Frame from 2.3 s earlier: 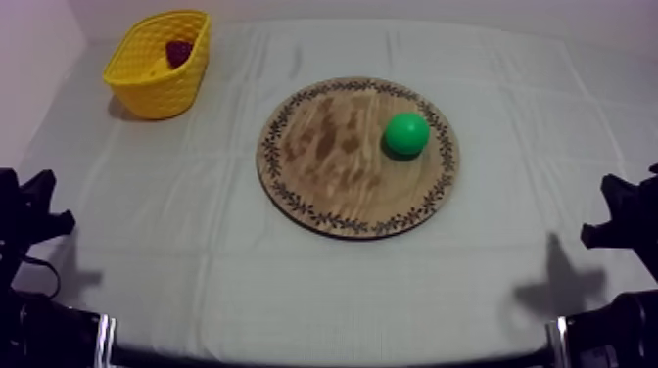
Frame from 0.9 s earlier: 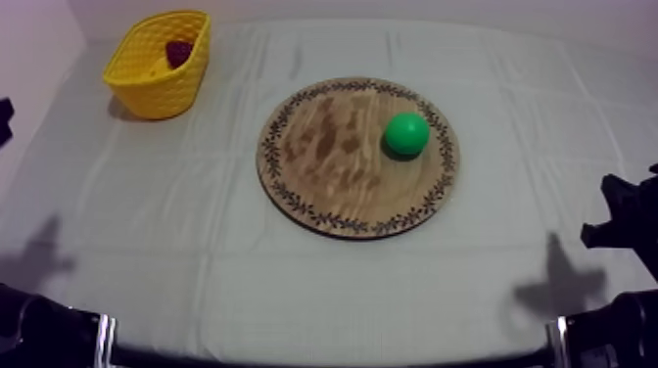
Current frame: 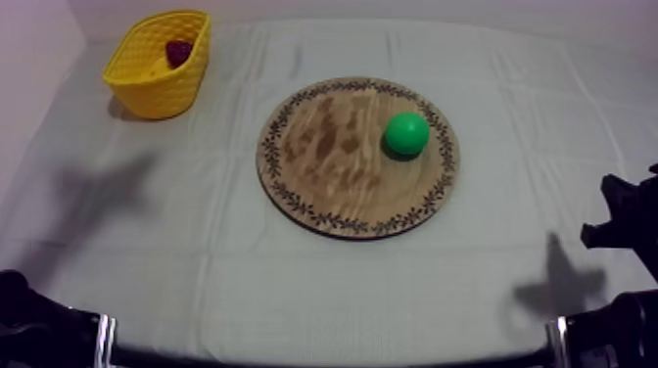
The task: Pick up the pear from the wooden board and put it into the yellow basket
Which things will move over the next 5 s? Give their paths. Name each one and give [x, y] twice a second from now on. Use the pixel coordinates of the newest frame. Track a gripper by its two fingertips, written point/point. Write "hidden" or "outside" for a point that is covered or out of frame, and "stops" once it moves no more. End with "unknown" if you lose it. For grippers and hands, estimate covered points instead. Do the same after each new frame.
green pear: [407, 135] [407, 135] [407, 135] [407, 135] [407, 135] [407, 135] [407, 135] [407, 135] [393, 125] [299, 81] [206, 36]
robot's left gripper: outside outside [388, 18]/[388, 18] [392, 75]/[397, 75] [359, 72]/[418, 80] [355, 93]/[423, 103] [368, 119]/[431, 129] [373, 129]/[426, 136] [370, 116]/[413, 120] [312, 69]/[360, 70] [175, 43]/[220, 39]

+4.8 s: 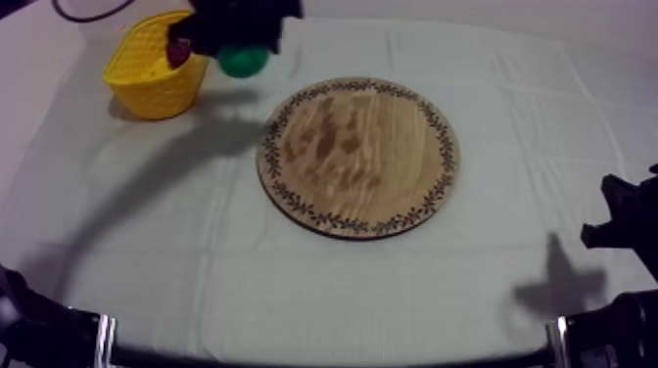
green pear: [243, 54] [150, 8] [150, 36] [157, 44] [150, 62] [155, 65] stops
robot's left gripper: [228, 60]/[276, 59] [141, 15]/[182, 6] [141, 43]/[177, 35] [148, 50]/[183, 43] [137, 46]/[184, 35] [125, 37]/[175, 24] outside outside [11, 50]/[12, 50] [44, 155]/[44, 155] [63, 185]/[63, 185]

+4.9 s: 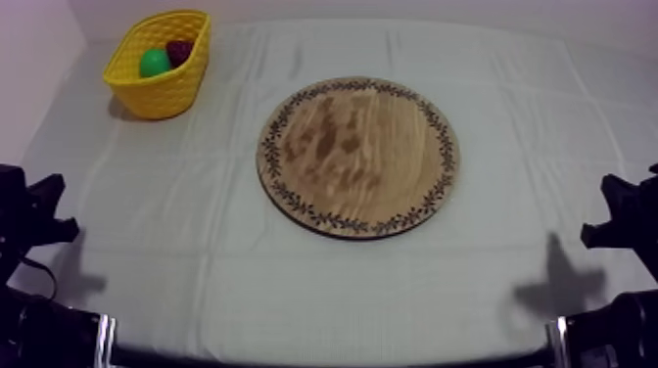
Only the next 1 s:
robot's left gripper: [63, 184]/[63, 184] [56, 181]/[56, 181] [47, 178]/[47, 177]

